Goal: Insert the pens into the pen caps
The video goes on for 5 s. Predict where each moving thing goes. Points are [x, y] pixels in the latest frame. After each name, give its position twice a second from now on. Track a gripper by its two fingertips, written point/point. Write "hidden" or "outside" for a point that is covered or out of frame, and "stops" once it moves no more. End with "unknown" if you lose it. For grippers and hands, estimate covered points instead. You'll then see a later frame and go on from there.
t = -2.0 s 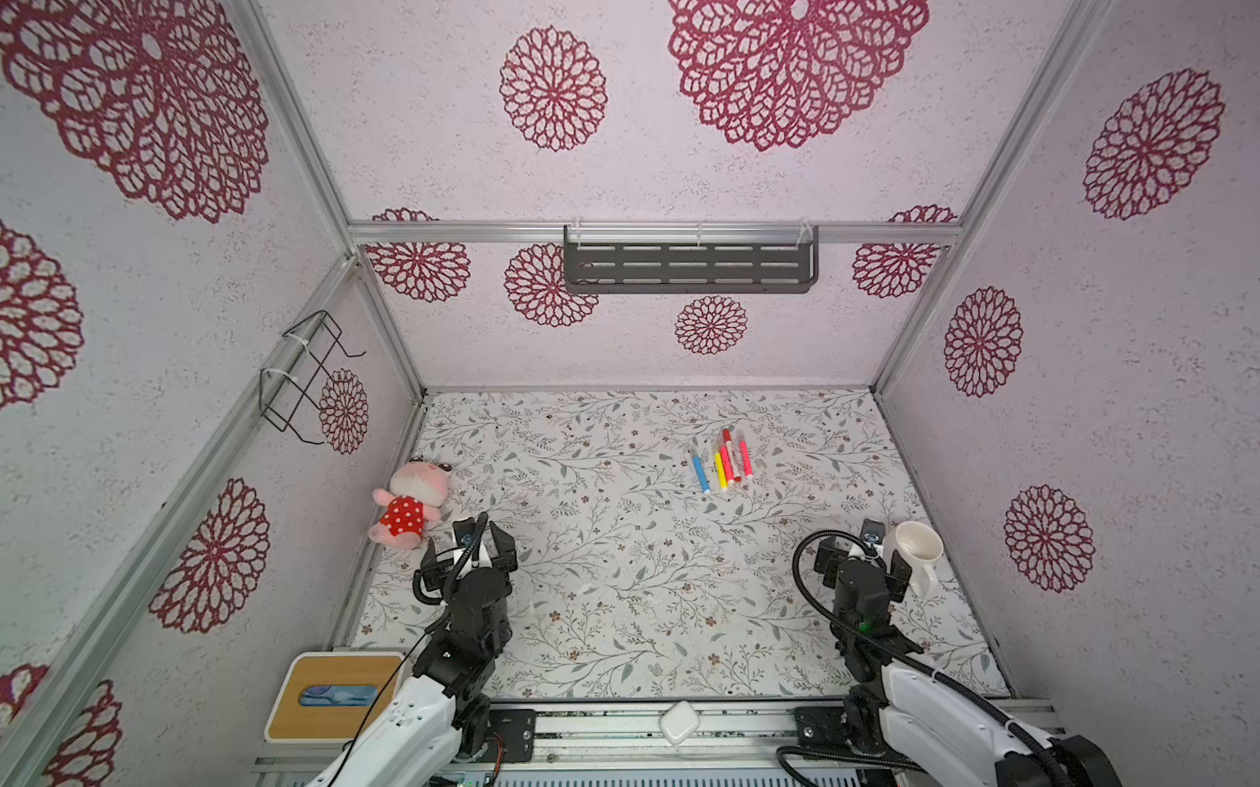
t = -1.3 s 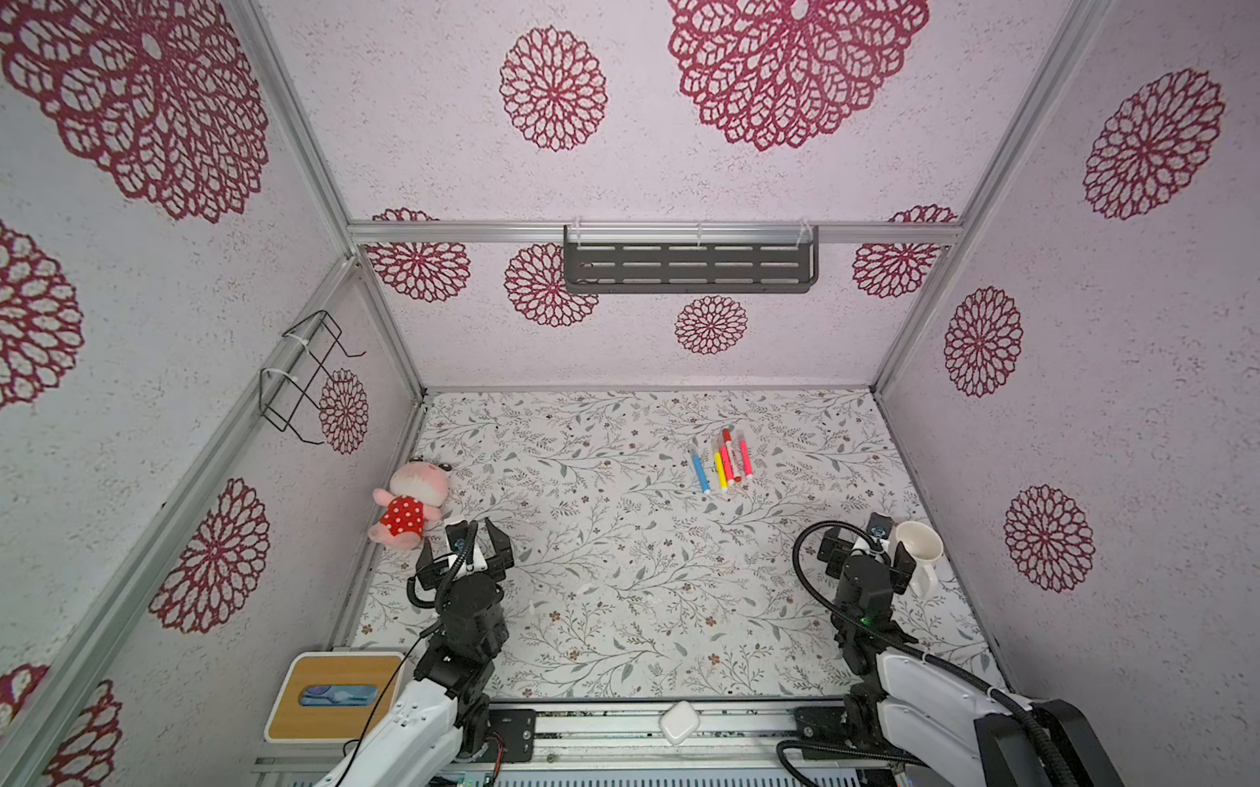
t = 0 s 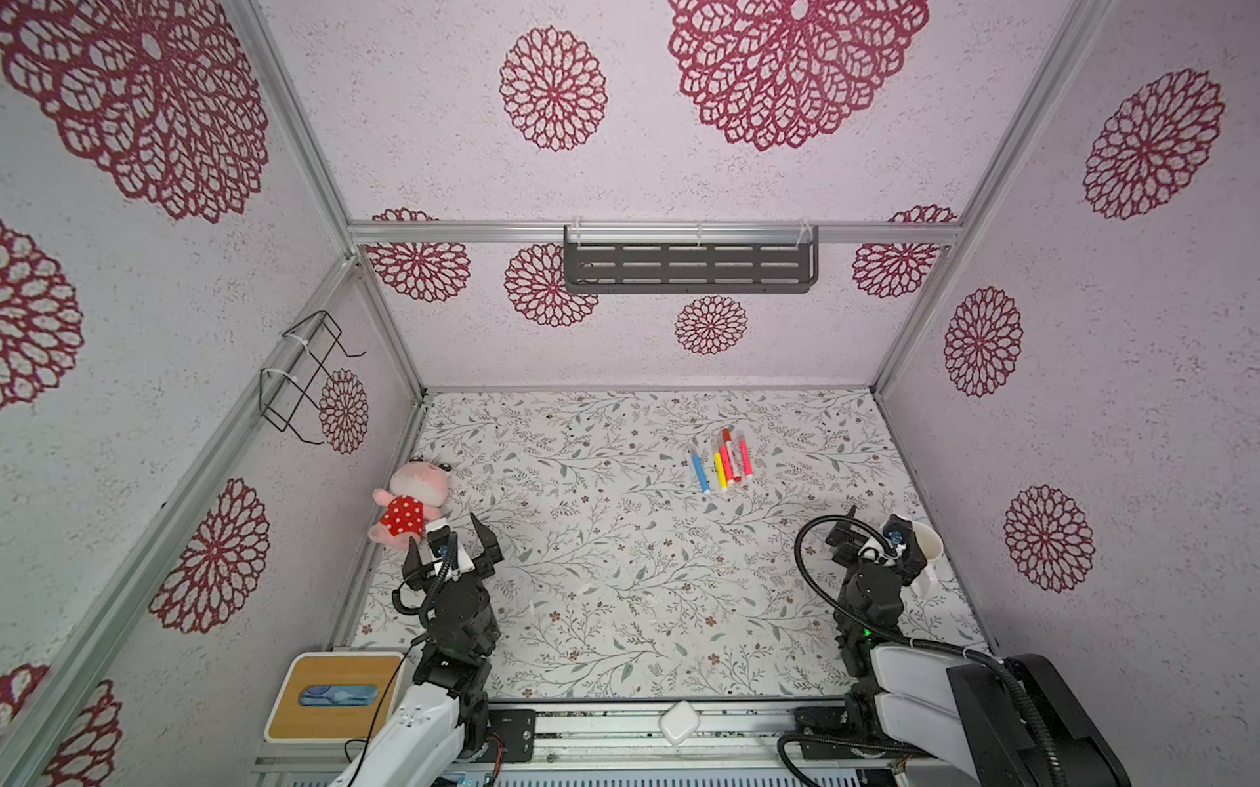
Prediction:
robot's left gripper: [416, 539]/[473, 517] [418, 534]/[474, 514] [422, 532]/[477, 513] [448, 503]/[500, 493] [423, 475]/[473, 462] [434, 485]/[482, 474] stops
robot's right gripper: [855, 509]/[910, 533] [860, 515]/[912, 543] [834, 512]/[888, 528] [814, 510]/[869, 517] [833, 490]/[886, 503] stops

